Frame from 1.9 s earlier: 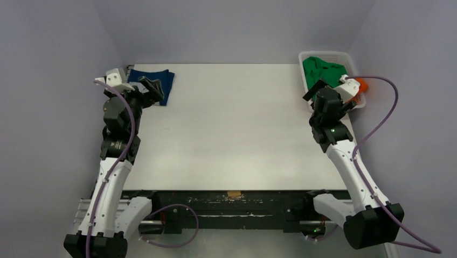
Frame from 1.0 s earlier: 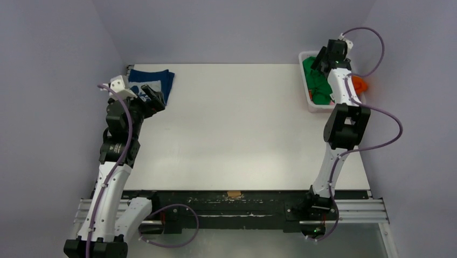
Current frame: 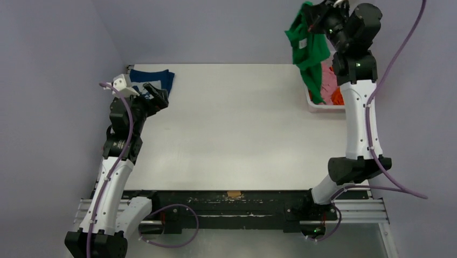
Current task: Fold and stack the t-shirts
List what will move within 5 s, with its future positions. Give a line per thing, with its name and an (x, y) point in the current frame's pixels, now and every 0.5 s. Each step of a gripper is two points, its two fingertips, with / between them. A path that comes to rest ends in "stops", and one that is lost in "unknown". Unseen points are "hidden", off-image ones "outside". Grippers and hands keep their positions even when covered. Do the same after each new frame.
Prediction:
green t-shirt: (310, 50) (250, 99) (238, 127) (243, 133) (243, 132) (244, 132) (243, 131) (242, 127) (256, 88) (246, 95) (251, 105)
robot's left gripper: (146, 99)/(165, 90) (142, 92)/(161, 84) (148, 100)/(166, 90) (184, 144)/(200, 138) (195, 156)/(207, 152) (203, 151)/(203, 151) (202, 142)/(202, 142) (199, 134)/(199, 134) (183, 90)/(183, 90) (162, 82)/(162, 82) (163, 86)/(163, 86)
robot's right gripper: (304, 8)/(304, 8) (266, 13)/(266, 13) (291, 85)/(307, 93) (247, 110)/(263, 109) (239, 123)/(254, 121) (249, 118)/(265, 118) (274, 107)/(289, 111) (286, 106)/(286, 106) (316, 58)/(316, 58) (332, 51)/(332, 51) (326, 34)/(326, 34)

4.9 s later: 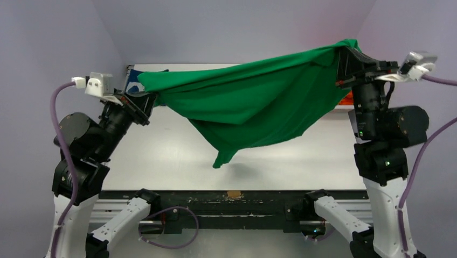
green t-shirt: (253, 98) (246, 135) (246, 136) (246, 137) (246, 137) (244, 136) (241, 132) (238, 129) (242, 127) (251, 122) (254, 120)
robot's left gripper: (157, 89)/(157, 89) (170, 113)/(188, 106) (171, 116)/(188, 109) (176, 132)/(189, 126) (184, 121)/(184, 121) (187, 116)/(187, 116) (199, 74)/(199, 74) (193, 94)/(206, 84) (192, 127)/(206, 117) (202, 142)/(219, 135) (207, 150)/(224, 144)
robot's right gripper: (339, 41)/(339, 41) (268, 78)/(282, 79) (264, 86)/(282, 88) (254, 118)/(271, 119) (256, 120)/(273, 121) (259, 121)/(276, 122) (261, 121)/(278, 122) (260, 126)/(277, 127) (266, 120)/(282, 124) (276, 106)/(291, 110) (273, 92)/(289, 96)

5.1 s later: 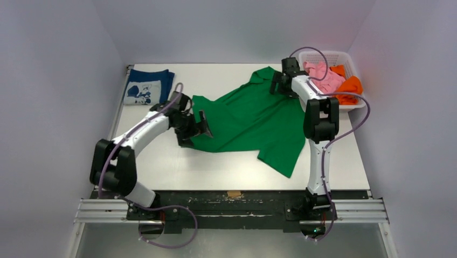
green t-shirt: (254, 120) (254, 120) (254, 120) (254, 120) (254, 120) (252, 121) (252, 121) (251, 121) (248, 109) (239, 95) (236, 103)
robot's left gripper: (195, 145)/(212, 137) (178, 149)/(191, 138) (183, 151)/(190, 144) (190, 144)/(192, 142) (190, 144)/(190, 144) (189, 147)/(189, 147) (188, 146)/(188, 146) (188, 144)/(188, 144) (187, 127)/(187, 127) (166, 77)/(166, 77) (125, 74)/(125, 74)
robot's right gripper: (274, 92)/(290, 96) (280, 94)/(297, 99) (282, 98)/(299, 103) (284, 96)/(301, 102) (278, 117)/(296, 121) (275, 164)/(289, 166) (279, 170)/(290, 172) (279, 170)/(280, 170) (279, 131)/(279, 131) (312, 61)/(312, 61) (361, 30)/(361, 30)

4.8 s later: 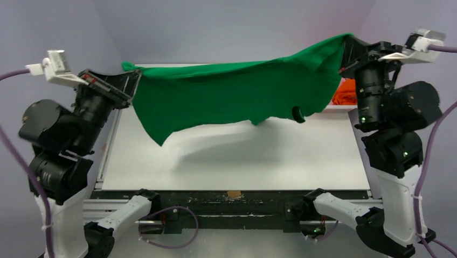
green t-shirt: (234, 91) (239, 131) (239, 146) (236, 143) (235, 141) (234, 140) (234, 140) (235, 138) stops
robot's left gripper: (140, 68)/(140, 68) (115, 90)/(115, 90) (162, 84)/(162, 84) (179, 96)/(179, 96) (182, 84)/(192, 74) (182, 81)/(194, 67) (189, 117)/(203, 106) (185, 126)/(200, 115) (184, 128)/(198, 117) (182, 128)/(198, 118) (186, 127)/(202, 117)
robot's right gripper: (348, 33)/(348, 33) (393, 44)/(393, 44) (319, 53)/(319, 53) (292, 78)/(292, 78) (279, 72)/(280, 72) (269, 78)/(285, 82) (257, 91)/(272, 95) (254, 86)/(267, 90) (249, 67)/(261, 74) (262, 87)/(277, 93) (263, 104)/(278, 110)

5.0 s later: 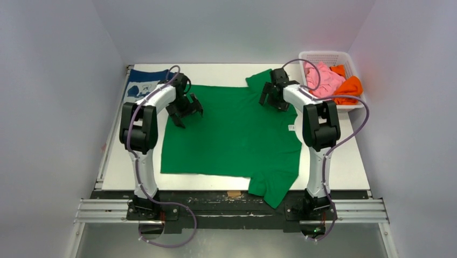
green t-shirt: (236, 135) (239, 125) (241, 120) (241, 120) (241, 120) (241, 120) (240, 121) (239, 122) (238, 125) (236, 126) (234, 118)
robot's left gripper: (186, 127)/(202, 117) (193, 117)/(207, 107) (185, 117)/(201, 106) (171, 170)/(184, 158) (174, 167)/(180, 159) (176, 161)/(179, 157) (178, 157)/(178, 157) (174, 157)/(174, 157) (173, 162)/(173, 162) (173, 166)/(173, 166) (175, 148)/(175, 148)
robot's right gripper: (263, 104)/(278, 109) (268, 88)/(281, 95) (272, 94)/(288, 100) (273, 111)/(290, 117) (271, 111)/(287, 117) (271, 111)/(288, 116) (273, 115)/(290, 120) (276, 166)/(289, 167) (279, 178)/(281, 178) (276, 174)/(276, 174) (271, 136)/(271, 136)

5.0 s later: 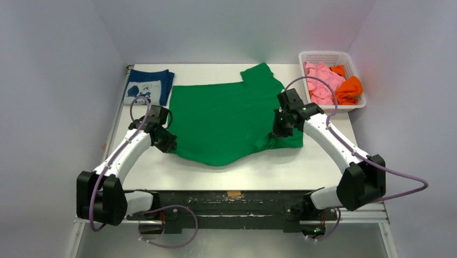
green t-shirt: (233, 118) (234, 112) (234, 110) (234, 110) (234, 110) (234, 109) (234, 109) (233, 109) (233, 109) (237, 111) (248, 129)
robot's left gripper: (175, 148)/(175, 148) (173, 136)/(173, 136) (173, 123)/(173, 123) (163, 116)/(175, 100) (179, 126)/(193, 112) (178, 131)/(192, 118) (177, 132)/(192, 119) (178, 131)/(192, 118) (179, 129)/(194, 116) (194, 129)/(209, 118) (201, 147)/(217, 137)
robot's right gripper: (271, 136)/(271, 136) (277, 117)/(277, 117) (278, 114)/(278, 114) (270, 94)/(286, 99) (256, 114)/(271, 118) (252, 99)/(266, 102) (250, 83)/(264, 87) (247, 103)/(262, 107) (240, 94)/(254, 98) (261, 114)/(276, 119) (275, 132)/(291, 139)

